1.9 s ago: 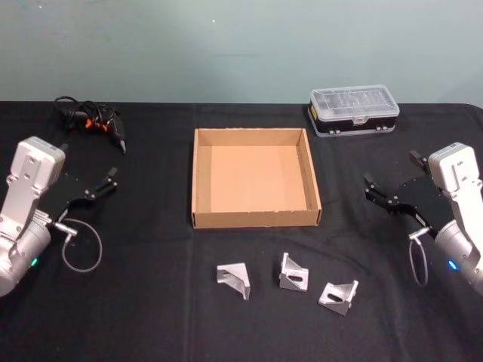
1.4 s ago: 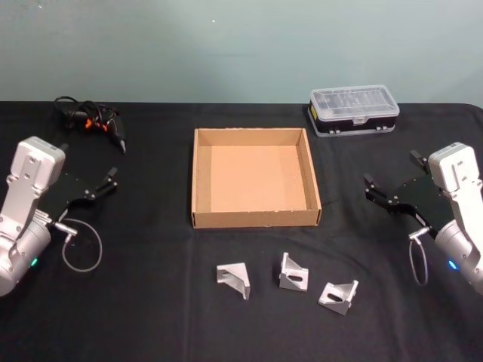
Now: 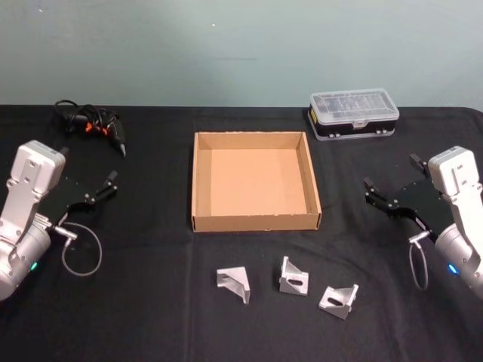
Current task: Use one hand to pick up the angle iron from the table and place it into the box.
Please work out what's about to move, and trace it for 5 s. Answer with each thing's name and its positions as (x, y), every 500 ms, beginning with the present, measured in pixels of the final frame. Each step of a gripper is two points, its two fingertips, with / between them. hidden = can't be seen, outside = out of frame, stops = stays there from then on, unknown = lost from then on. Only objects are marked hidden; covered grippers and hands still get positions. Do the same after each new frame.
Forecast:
robot's right gripper: (369, 180)/(412, 157) (376, 177)/(421, 153) (386, 198)/(426, 169) (380, 257)/(407, 218) (368, 303)/(391, 261) (355, 323)/(376, 280) (349, 326)/(370, 282) (341, 322)/(361, 279) (336, 321)/(357, 279) (335, 319)/(356, 278) (337, 309)/(350, 285)

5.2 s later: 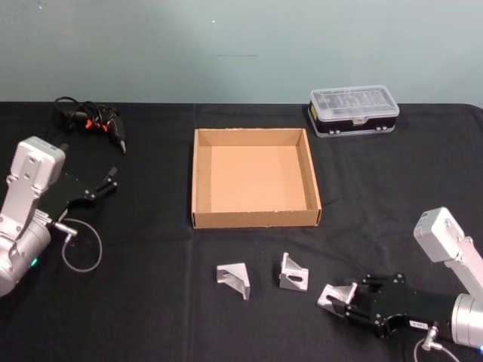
silver angle bracket: (337, 299) (340, 273) (331, 214) (301, 182) (286, 182) (286, 187) (285, 187) (286, 195) stops
robot's right gripper: (339, 306)/(349, 288) (341, 289)/(352, 270) (334, 215)/(348, 198) (299, 184)/(313, 169) (284, 183)/(297, 169) (284, 188)/(296, 174) (279, 191)/(295, 172) (279, 188)/(309, 158) (298, 191)/(328, 158) (303, 240)/(327, 199) (301, 284)/(320, 239)

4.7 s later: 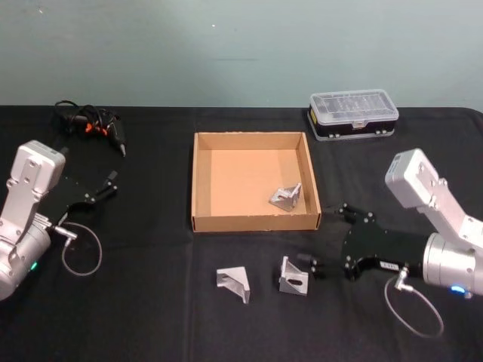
silver angle bracket: (293, 275) (293, 275) (293, 275) (293, 275) (293, 275) (292, 273) (294, 247) (283, 201) (263, 181) (254, 182) (252, 184)
robot's right gripper: (303, 258)/(325, 214) (298, 293)/(317, 248) (284, 294)/(302, 250) (275, 286)/(294, 243) (272, 287)/(288, 247) (275, 279)/(283, 259) (276, 261)/(286, 241) (269, 195)/(281, 177) (244, 179)/(256, 163) (236, 180)/(248, 164) (235, 184)/(247, 169)

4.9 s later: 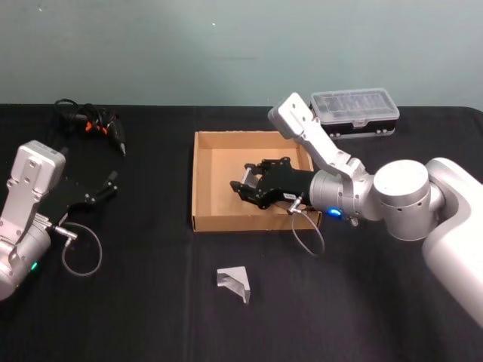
silver angle bracket: (252, 183) (251, 188) (250, 193) stops
robot's right gripper: (236, 183)/(247, 168) (234, 189)/(248, 171) (236, 187)/(262, 155) (246, 184)/(273, 150) (259, 215)/(282, 174) (263, 271)/(280, 224) (257, 297)/(272, 249) (244, 299)/(257, 251) (239, 302)/(250, 254) (235, 301)/(245, 254) (228, 303)/(237, 255)

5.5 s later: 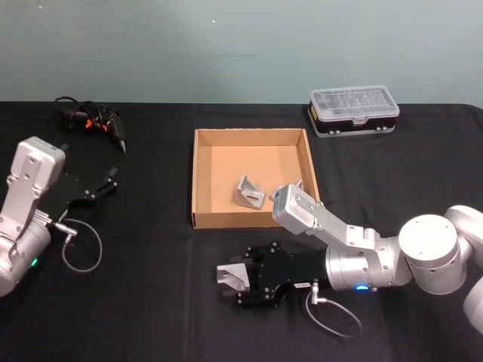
silver angle bracket: (234, 280) (238, 260) (245, 227) (275, 159) (274, 140) (267, 145) (265, 155) (269, 165) (272, 172) stops
robot's right gripper: (229, 296)/(235, 264) (229, 290)/(234, 267) (239, 236)/(248, 213) (273, 156)/(288, 139) (265, 146)/(280, 131) (259, 150)/(273, 136) (257, 164)/(270, 150) (259, 172)/(275, 155) (257, 172)/(284, 144) (261, 160)/(291, 130) (288, 162)/(323, 130)

